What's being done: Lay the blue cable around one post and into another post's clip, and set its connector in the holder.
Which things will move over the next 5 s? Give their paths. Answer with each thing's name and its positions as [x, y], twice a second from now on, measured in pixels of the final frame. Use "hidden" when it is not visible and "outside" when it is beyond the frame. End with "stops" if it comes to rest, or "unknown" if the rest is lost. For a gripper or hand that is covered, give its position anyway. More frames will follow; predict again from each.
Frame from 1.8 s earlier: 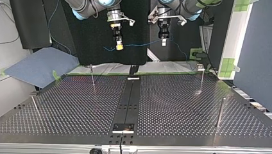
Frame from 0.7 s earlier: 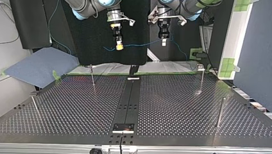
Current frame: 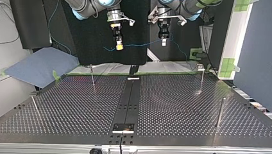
blue cable: [154, 42] [154, 42] [154, 42] [155, 41] [155, 39] [155, 40] [156, 45] [156, 51] [156, 58] [161, 64] [166, 69]
robot's left gripper: [164, 45] [164, 45] [164, 45] [164, 45] [163, 42] [163, 42] [164, 47] [166, 54] [173, 61] [184, 67] [195, 71]
robot's right gripper: [120, 47] [120, 47] [121, 45] [121, 45] [121, 45] [121, 44] [125, 45] [124, 54] [123, 60] [125, 66] [132, 69]

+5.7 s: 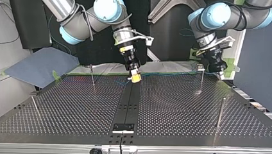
blue cable: [175, 74] [179, 80] [184, 86] [185, 95] [187, 99] [184, 98] [179, 97] [175, 95] [171, 97] [167, 97] [163, 94]
robot's left gripper: [222, 78] [234, 89] [246, 103] [253, 116] [270, 126] [259, 124] [246, 118] [235, 111] [228, 110] [228, 110] [226, 108]
robot's right gripper: [136, 77] [137, 79] [137, 83] [137, 90] [135, 92] [134, 92] [128, 93] [126, 90] [120, 87] [116, 85] [111, 79]

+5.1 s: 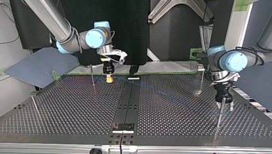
blue cable: [162, 93] [158, 90] [154, 88] [152, 87] [151, 84] [151, 82] [150, 82] [150, 78] [152, 75] stops
robot's left gripper: [226, 108] [218, 106] [214, 103] stops
robot's right gripper: [110, 78] [104, 73] [97, 66] [88, 61] [81, 52] [80, 48] [76, 51] [69, 49] [74, 44] [74, 46] [72, 50]

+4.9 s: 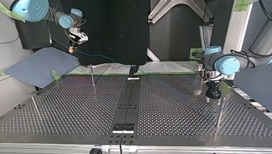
blue cable: [152, 75] [151, 78] [151, 80] [151, 82] stops
robot's left gripper: [214, 103] [215, 103] [215, 101] [220, 100] [220, 99] [218, 97] [217, 95] [224, 92] [239, 91] [257, 100] [258, 107]
robot's right gripper: [73, 49] [69, 54] stops

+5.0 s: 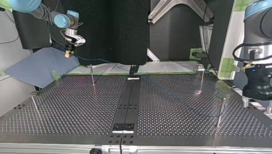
blue cable: [151, 83] [151, 83] [151, 83] [151, 83] [151, 83] [151, 83] [151, 83] [151, 83] [151, 82] [152, 82] [153, 77]
robot's left gripper: [258, 107] [245, 112] [234, 104] [231, 95] [227, 87] [229, 86] [231, 88] [231, 88] [230, 90] [212, 85] [186, 76]

